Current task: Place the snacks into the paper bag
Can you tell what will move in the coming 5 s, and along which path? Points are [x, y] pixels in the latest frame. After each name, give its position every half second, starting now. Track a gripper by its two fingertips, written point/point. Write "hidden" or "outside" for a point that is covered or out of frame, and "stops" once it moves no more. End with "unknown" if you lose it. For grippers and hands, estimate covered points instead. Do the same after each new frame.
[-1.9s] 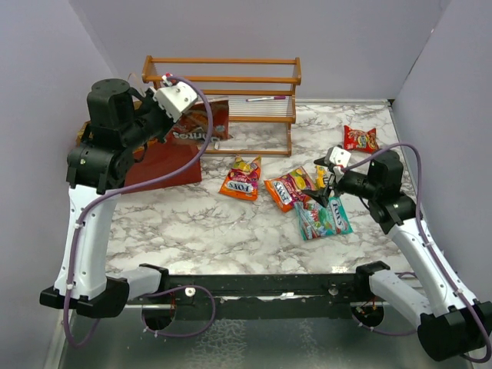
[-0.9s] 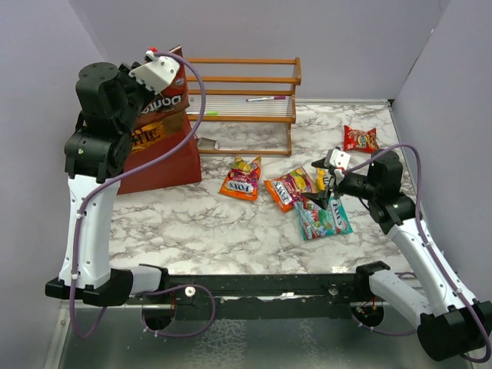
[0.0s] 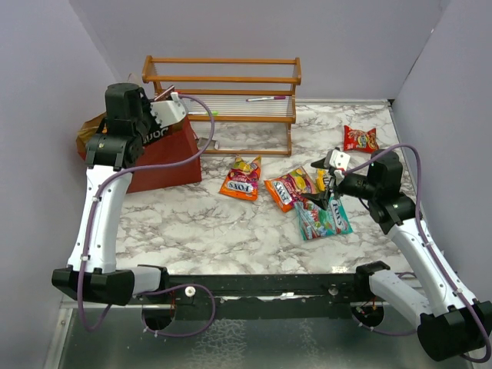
dark red Doritos bag: [158, 127] hidden [153, 151] stops
orange Fox's candy bag: [241, 179] [241, 179] [241, 179] [241, 179] [241, 179] [241, 179] [241, 179] [241, 181] [238, 183] [234, 172] [218, 137]
robot's left gripper: [131, 114]/[131, 115] [138, 131]/[141, 138] [133, 103]/[150, 124] [180, 111]/[202, 131] [233, 144]/[248, 166] [252, 144]/[265, 161] [254, 149]/[265, 162] [258, 163]/[262, 168] [258, 171]/[259, 172] [254, 147]/[255, 148] [226, 97]/[227, 98]
robot's right gripper: [301, 193]/[311, 164] [301, 194]/[311, 165] [302, 191]/[313, 164] [310, 181]/[327, 162] [312, 186]/[329, 169] [318, 186]/[337, 169] stops

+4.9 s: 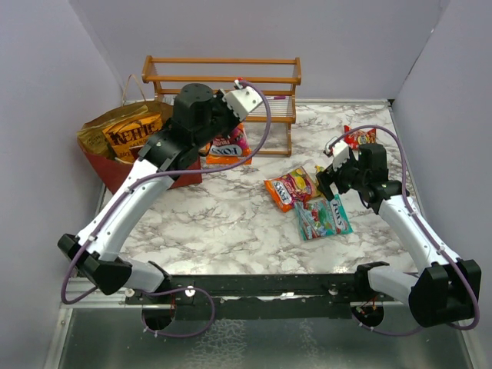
orange Fox's candy bag: [228, 142] [172, 116] [137, 111] [136, 126] [137, 135] [139, 138] [140, 142] [139, 146] stops
robot's left gripper: [239, 109]/[239, 110] [172, 68]/[173, 69] [124, 73]/[124, 73] [127, 99]/[128, 100] [135, 113]/[136, 113] [143, 122]/[147, 126] [139, 99]/[149, 108] [168, 95]/[186, 108] [218, 146]/[232, 166] [228, 163]/[237, 185] [230, 164]/[239, 187]
robot's right gripper: [318, 187]/[336, 170] [318, 187]/[336, 170] [318, 187]/[336, 170] [317, 188]/[336, 171] [317, 188]/[335, 172] [317, 189]/[335, 172] [317, 189]/[335, 173] [317, 190]/[335, 174] [329, 197]/[345, 183] [333, 212]/[346, 200] [331, 211]/[340, 202]

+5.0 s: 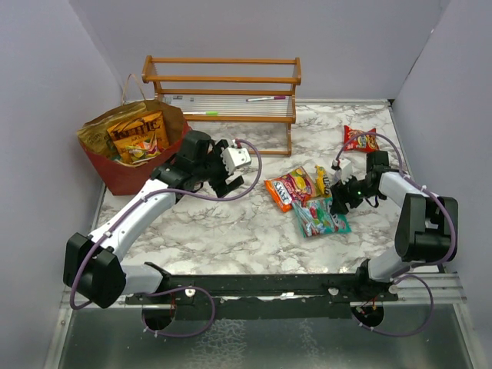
teal Fox's candy bag: [321, 217] [316, 219] [315, 220] [315, 220] [313, 221] [310, 223] [310, 221] [306, 223] [305, 225] [302, 229] [287, 197]
robot's left gripper: [230, 164]/[239, 187] [230, 163]/[239, 187] [231, 161]/[240, 185] [234, 162]/[243, 186] [235, 163]/[244, 187] [236, 164]/[244, 189] [250, 171]/[256, 194] [290, 183]/[294, 202] [304, 196]/[305, 206] [304, 209]/[304, 210] [289, 188]/[289, 189]
robot's right gripper: [331, 211]/[340, 202] [332, 210]/[334, 208] [332, 203]/[335, 199] [327, 210]/[336, 198] [324, 212]/[330, 203] [325, 209]/[325, 208] [323, 203]/[324, 202] [313, 199]/[314, 198] [306, 200]/[307, 199] [311, 199]/[311, 197] [318, 193]/[330, 176]

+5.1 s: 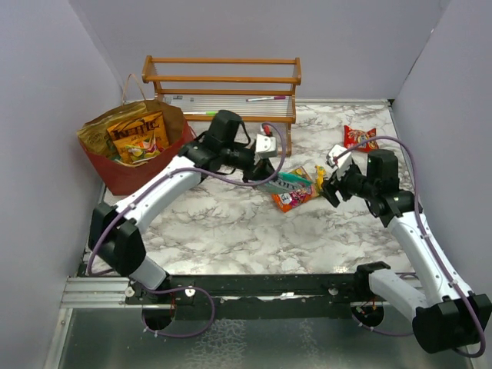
teal Fox's candy bag: [282, 182] [246, 150] [213, 122] [176, 102] [135, 95] [124, 129] [122, 134] [123, 141] [124, 141] [127, 141] [136, 139]
robot's left gripper: [279, 178]/[279, 179] [244, 142]/[244, 142] [208, 115]/[209, 116] [164, 80]/[165, 81] [123, 71]/[124, 71] [117, 98]/[118, 98] [125, 108]/[125, 108] [125, 115]/[126, 117] [119, 108]/[122, 119] [121, 112]/[127, 128] [137, 133]/[138, 135]
robot's right gripper: [319, 191]/[332, 173] [316, 193]/[331, 175] [316, 198]/[331, 180] [316, 199]/[330, 181] [316, 199]/[330, 181] [315, 200]/[329, 182] stops

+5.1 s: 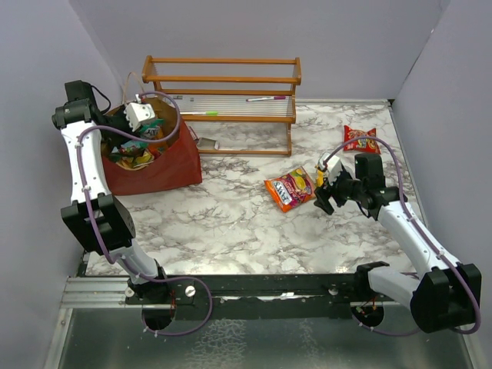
teal Fox's candy bag: [138, 138] [153, 136] [155, 139] [161, 142] hidden hidden hidden hidden hidden hidden hidden
small red snack packet: [361, 139] [361, 139] [361, 139] [361, 139] [361, 139] [361, 139] [360, 139] [359, 139] [356, 137] [351, 135] [349, 135]
robot's left gripper: [140, 135]/[140, 135] [162, 135]/[162, 137] [159, 131]/[163, 144] [142, 109]/[158, 134] [131, 102]/[160, 119] [149, 121]/[177, 135] [157, 123]/[185, 138] [160, 124]/[187, 139] [164, 125]/[190, 140] [168, 125]/[192, 142] [169, 124]/[193, 141]
robot's right gripper: [315, 202]/[328, 184] [314, 203]/[328, 185] [314, 203]/[328, 185] [315, 201]/[329, 184] [322, 176]/[340, 163] [353, 141]/[372, 137] [366, 145]/[382, 142] [366, 154]/[380, 146] [366, 149]/[378, 140] [361, 152]/[367, 146] [358, 152]/[367, 144]

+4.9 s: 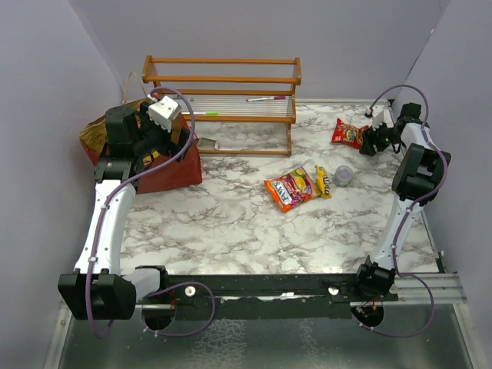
small red snack packet: [349, 135] [348, 135] [347, 140] [343, 143] [321, 160] [298, 194] [294, 199] [294, 199] [292, 198] [288, 191] [234, 129]
robot's left gripper: [169, 124]/[194, 141] [170, 124]/[194, 141] [173, 121]/[198, 140] [193, 127]/[215, 148] [244, 150]/[257, 176] [270, 178]/[279, 202] [284, 188]/[295, 209] [285, 198]/[291, 208] [288, 203]/[288, 204] [282, 195]/[283, 196] [230, 142]/[230, 142]
robot's right gripper: [358, 152]/[368, 144] [359, 149]/[363, 146] [358, 156]/[359, 156] [361, 148]/[362, 147] [333, 165]/[334, 164] [308, 196]/[308, 195] [306, 194]/[307, 193] [306, 194]/[307, 193] [307, 196]/[308, 194] [308, 193]/[316, 178] [310, 195]/[318, 178]

